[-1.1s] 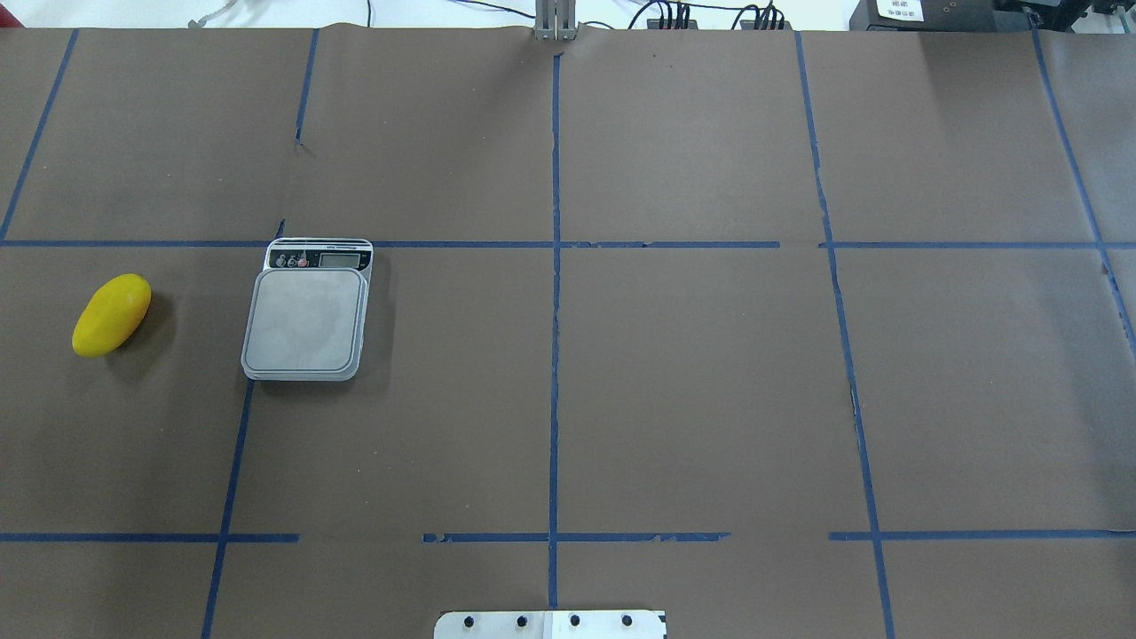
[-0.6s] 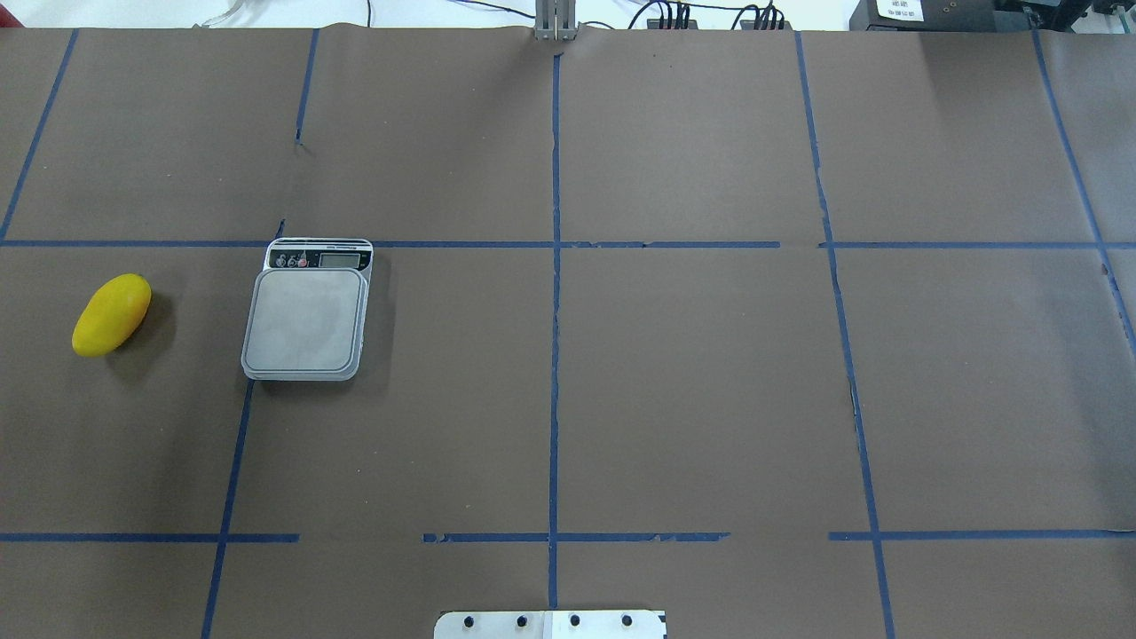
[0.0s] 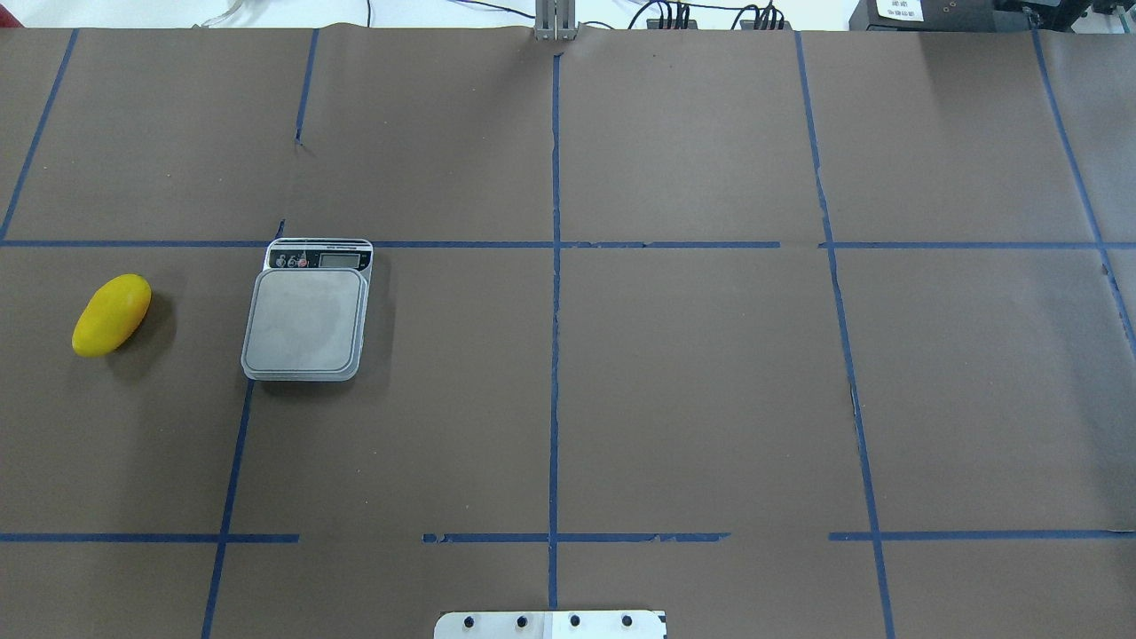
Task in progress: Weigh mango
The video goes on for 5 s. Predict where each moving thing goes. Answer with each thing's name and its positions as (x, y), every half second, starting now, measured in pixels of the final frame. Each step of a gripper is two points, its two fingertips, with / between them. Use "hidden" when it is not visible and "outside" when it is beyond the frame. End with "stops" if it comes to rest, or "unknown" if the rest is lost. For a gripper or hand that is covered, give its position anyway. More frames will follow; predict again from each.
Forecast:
yellow mango: (112, 314) (112, 314) (112, 314) (112, 314) (115, 315) (109, 310) (75, 274) (57, 209) (222, 252) (269, 267) (289, 285)
robot's left gripper: outside outside/(43, 223) (44, 263)/(107, 269) (72, 292)/(132, 297) (92, 318)/(149, 326) (109, 321)/(148, 327) (44, 282)/(90, 290) (31, 210)/(88, 215) (206, 270)/(258, 269) (254, 282)/(300, 281) (274, 299)/(317, 299)

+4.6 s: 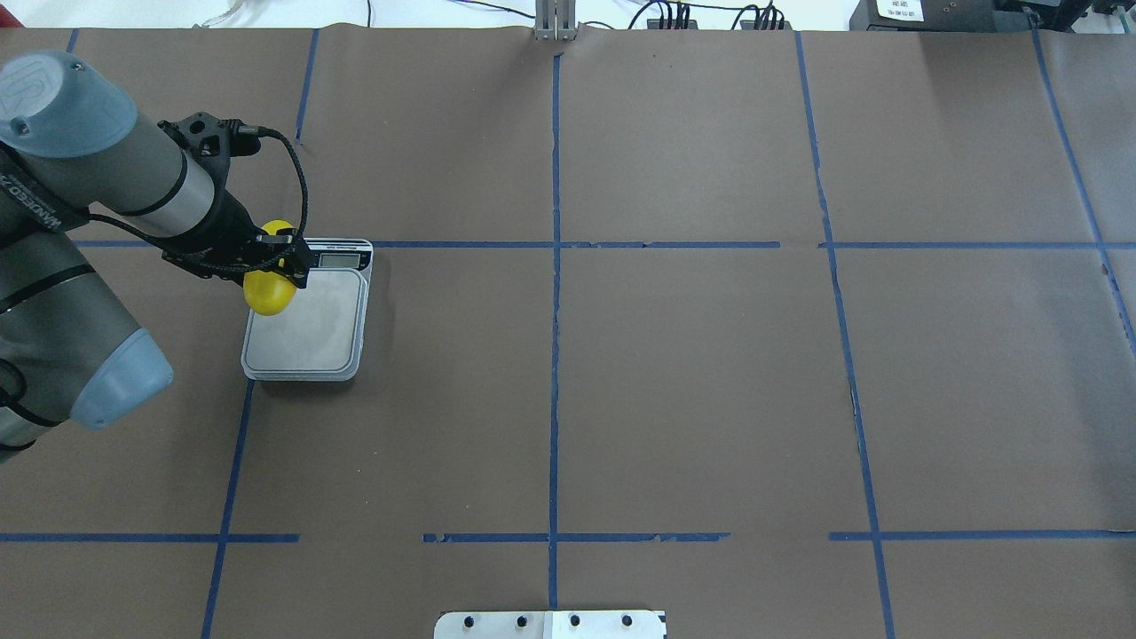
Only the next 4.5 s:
yellow mango: (272, 268) (292, 288) (296, 295) stops
robot's left gripper: (257, 283)/(302, 283) (276, 301)/(319, 302) (277, 305)/(324, 307) (260, 279)/(325, 282) (114, 187)/(188, 190) outside outside outside stops

